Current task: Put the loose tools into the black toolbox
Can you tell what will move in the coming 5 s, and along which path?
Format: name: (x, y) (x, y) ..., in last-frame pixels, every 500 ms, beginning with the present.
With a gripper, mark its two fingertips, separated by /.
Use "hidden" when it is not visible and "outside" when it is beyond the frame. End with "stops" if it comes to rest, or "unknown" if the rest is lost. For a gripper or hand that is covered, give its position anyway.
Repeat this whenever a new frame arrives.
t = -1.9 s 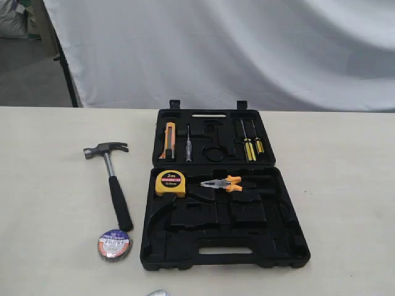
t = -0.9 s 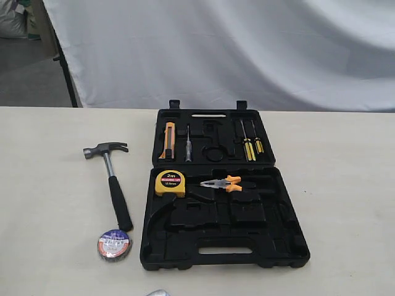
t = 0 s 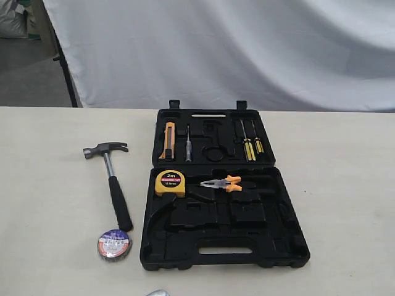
robot's right gripper: outside outside outside (246, 202)/(250, 201) (124, 223)/(158, 194) (103, 249)/(131, 218) (84, 258)/(122, 215) (92, 257)/(128, 214) (85, 272)/(120, 225) stops

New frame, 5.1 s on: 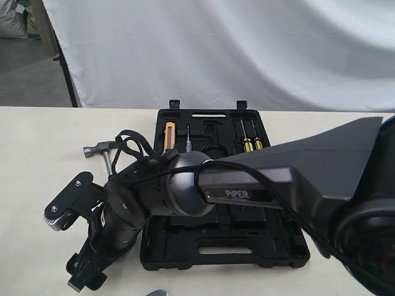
robot's right gripper: (84, 275)/(119, 228) (71, 293)/(105, 242) (74, 280)/(97, 247) (128, 191)/(151, 168) (207, 128)/(231, 122) (204, 152)/(225, 145) (203, 151)/(224, 145) (196, 147)/(231, 137) (206, 138)/(222, 133) (213, 147)/(214, 147) (210, 130)/(210, 130)

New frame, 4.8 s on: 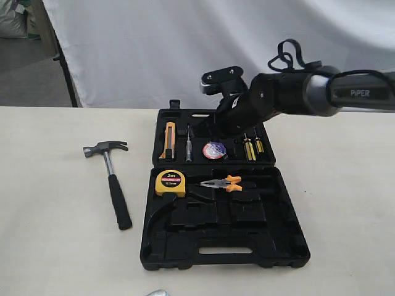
robot's right gripper: (215, 132)/(215, 132) (173, 144)/(173, 144) (148, 154)/(148, 154) (148, 153)/(148, 153) (156, 169)/(156, 169) (176, 230)/(176, 230) (161, 259)/(161, 259) (146, 273)/(175, 240) outside/(172, 278) outside/(177, 293) outside/(180, 292)

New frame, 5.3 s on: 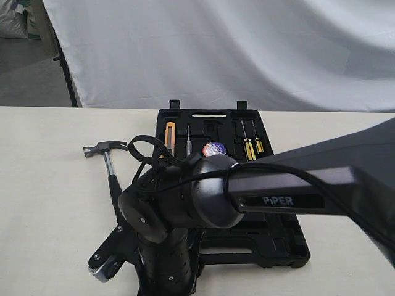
adjustable wrench with black handle: hidden hidden hidden hidden hidden (226, 215) (227, 208) (229, 198) stops
robot's right gripper: outside/(183, 293) outside/(171, 289) outside outside/(146, 288) (172, 284)/(188, 249) (193, 205)/(213, 187) (193, 213)/(205, 190) (198, 205)/(205, 180) (209, 214)/(212, 188) (210, 214)/(212, 188) (208, 217)/(211, 172)

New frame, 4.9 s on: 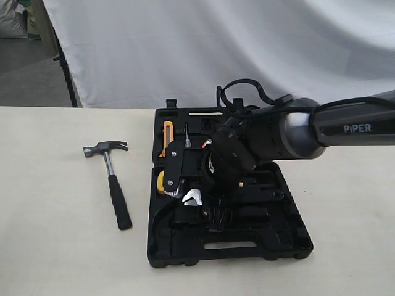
roll of electrical tape: (214, 148) hidden hidden (206, 146) (206, 146) (206, 146) hidden (206, 146) (206, 146) hidden hidden
adjustable wrench with black handle: (231, 197) (231, 197) (227, 197) (218, 196) stops
open black toolbox: (224, 187) (224, 187) (220, 186) (211, 185) stops
robot's right gripper: (208, 218)/(211, 173) (208, 195)/(213, 176) (231, 174)/(231, 174) (218, 188)/(218, 188) (210, 183)/(210, 183) (207, 187)/(207, 187) (205, 185)/(205, 184) (217, 174)/(217, 174) (236, 178)/(236, 178) (235, 179)/(235, 179) (238, 177)/(238, 177)

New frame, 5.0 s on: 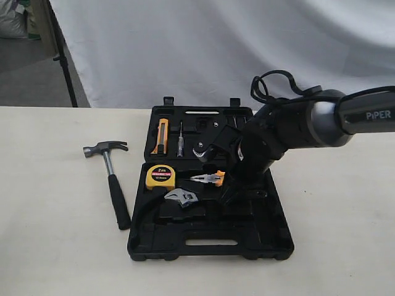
robot's right gripper: (238, 177)/(238, 177) (239, 180)/(239, 180) (235, 187)/(236, 187) (240, 192)/(240, 192) (249, 199)/(249, 199) (205, 189)/(205, 189) (199, 209)/(199, 209) (203, 209)/(203, 209) (197, 189)/(197, 189) (187, 195)/(187, 195) (184, 177)/(184, 177)

